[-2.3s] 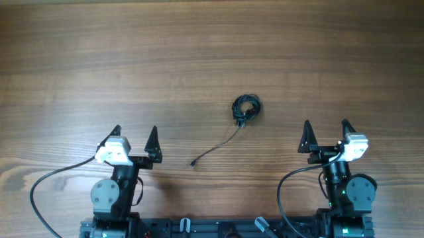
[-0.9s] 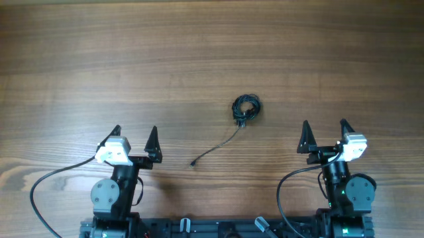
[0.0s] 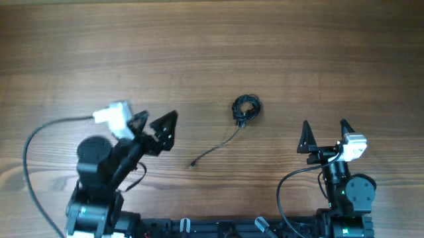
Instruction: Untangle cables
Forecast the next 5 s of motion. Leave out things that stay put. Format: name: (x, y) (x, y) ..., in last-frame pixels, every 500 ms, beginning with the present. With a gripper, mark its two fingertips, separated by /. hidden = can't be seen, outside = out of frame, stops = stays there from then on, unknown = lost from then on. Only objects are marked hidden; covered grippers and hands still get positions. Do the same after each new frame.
tangled black cable bundle: (242, 114) (242, 114) (239, 114) (224, 113) (212, 117) (202, 125) (196, 121) (191, 109) (200, 123) (203, 134) (202, 137)
robot's left gripper: (148, 111)/(175, 112) (205, 86)/(231, 88) (227, 96)/(242, 98) (236, 107)/(236, 107) (191, 111)/(192, 111) (174, 120)/(201, 106) (187, 144)/(196, 130) (178, 109)/(179, 109) (194, 126)/(195, 127) (187, 126)/(188, 126) (193, 135)/(194, 136)
robot's right gripper: (306, 121)/(341, 120) (306, 121)/(341, 120) (306, 121)/(341, 120) (306, 121)/(341, 120) (302, 122)/(329, 121) (283, 129)/(288, 146) (275, 136)/(281, 152) (268, 135)/(275, 134) (234, 140)/(241, 132) (204, 136)/(211, 119) (205, 130)/(205, 129)

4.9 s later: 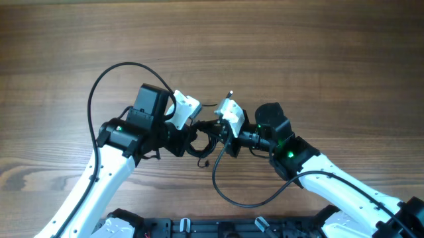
tangled black cable bundle: (202, 138) (202, 130) (201, 125) (199, 132) (197, 140) (197, 145) (197, 152) (198, 154) (200, 155) (202, 155) (203, 156)
robot's left gripper: (194, 135)/(195, 136) (189, 120)/(197, 123) (181, 124)/(192, 126) (151, 109)/(180, 105) (152, 112)/(180, 105) (155, 105)/(183, 100) (161, 112)/(186, 112) (180, 109)/(193, 106) (194, 109)/(194, 109) (188, 121)/(200, 117) (176, 117)/(189, 114)
robot's right gripper: (204, 127)/(205, 126) (205, 130)/(206, 129) (207, 132)/(208, 131) (206, 137)/(207, 136) (206, 137)/(207, 136) (207, 145)/(207, 144) (207, 150)/(207, 149) (209, 152)/(209, 151) (210, 149)/(211, 148) (210, 151)/(211, 149) (212, 153)/(213, 152)

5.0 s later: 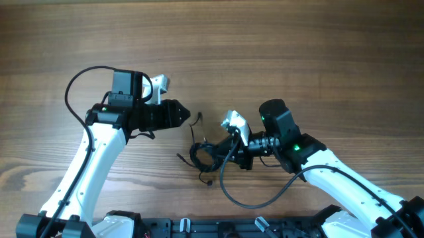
tangled black cable bundle: (203, 156) (203, 160) (206, 150) (206, 136) (210, 131) (207, 129) (205, 129) (206, 130) (207, 132) (208, 133) (212, 131)
robot's left gripper: (176, 117)/(189, 114) (195, 135)/(209, 133) (188, 124)/(188, 124) (186, 122)/(186, 122) (190, 127)/(201, 122) (156, 132)/(175, 104) (176, 128)/(184, 110) (162, 109)/(162, 109) (163, 120)/(163, 120) (176, 122)/(176, 122) (188, 125)/(188, 125)
robot's right gripper: (212, 153)/(213, 152) (211, 159)/(211, 158) (213, 145)/(213, 144) (212, 134)/(213, 134) (215, 124)/(215, 124) (215, 123)/(216, 123) (214, 126)/(214, 126) (214, 127)/(215, 127) (215, 129)/(216, 128) (215, 129)/(216, 129) (220, 127)/(221, 127)

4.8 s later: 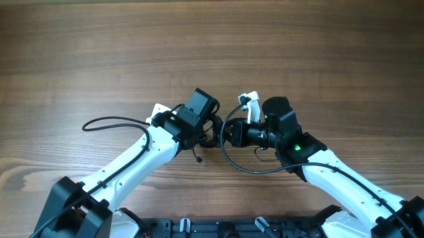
tangled black cable bundle: (210, 132) (213, 132) (212, 135) (207, 142) (209, 141) hidden (211, 113) (223, 100) (218, 96) (214, 99) (221, 94)
robot's left gripper: (191, 124)/(191, 124) (183, 121)/(183, 121) (160, 117)/(160, 117) (171, 117)/(171, 117) (176, 118)/(176, 118) (159, 129)/(185, 106) (171, 146)/(202, 130) (193, 145)/(212, 138) (201, 118)/(218, 112) (192, 110)/(208, 102) (155, 111)/(169, 99)
robot's right gripper: (216, 128)/(217, 128) (221, 128)/(222, 128) (222, 129)/(222, 129) (218, 132)/(219, 132) (211, 131)/(212, 131) (212, 123)/(213, 123) (221, 111)/(222, 112) (236, 99)/(237, 100) (232, 95)/(232, 96) (222, 103)/(222, 104) (243, 87)/(243, 88)

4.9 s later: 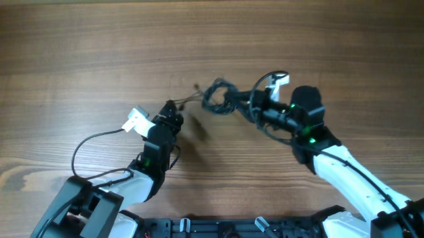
tangled black cable bundle: (216, 97) (231, 94) (211, 138) (212, 145) (195, 122) (196, 118) (197, 113) (196, 122) (190, 118) (193, 110) (202, 113)
robot's left gripper: (159, 115)/(172, 102) (160, 120)/(188, 117) (175, 100)/(197, 115) (199, 125)/(208, 139) (193, 109)/(194, 110) (182, 97)/(182, 97) (188, 97)/(188, 97) (190, 118)/(200, 122) (182, 111)/(183, 111) (185, 109)/(186, 109) (189, 110)/(190, 110)
robot's right gripper: (229, 96)/(229, 97) (240, 94)/(241, 93) (223, 127)/(223, 127) (223, 135)/(222, 134) (211, 123)/(219, 113) (204, 105)/(209, 106) (206, 105)/(207, 106) (209, 120)/(210, 120) (210, 122)/(220, 111) (201, 120)/(202, 120) (206, 117)/(207, 117)

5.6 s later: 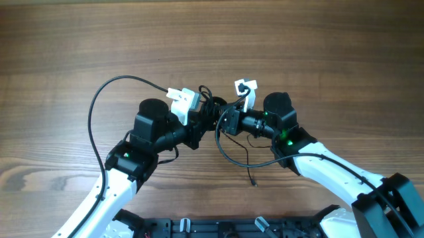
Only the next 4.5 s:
tangled black cable bundle: (213, 116) (208, 120) (207, 128) (209, 128) (211, 128) (207, 119) (199, 110) (185, 100) (186, 103) (199, 108)
robot's left gripper: (213, 118)/(214, 118) (202, 120)/(203, 120) (204, 124)/(204, 125) (209, 132)/(209, 133) (210, 136)/(210, 137) (209, 138)/(209, 139) (194, 115)/(194, 116) (183, 104)/(183, 104) (182, 108)/(182, 108) (199, 112)/(200, 112)
robot's right gripper: (209, 109)/(210, 108) (217, 115)/(224, 113) (210, 109)/(214, 112) (208, 109)/(211, 111) (210, 96)/(211, 95) (258, 77)/(262, 83) (222, 118)/(223, 117) (203, 114)/(210, 107) (197, 126)/(197, 126) (203, 108)/(204, 108)

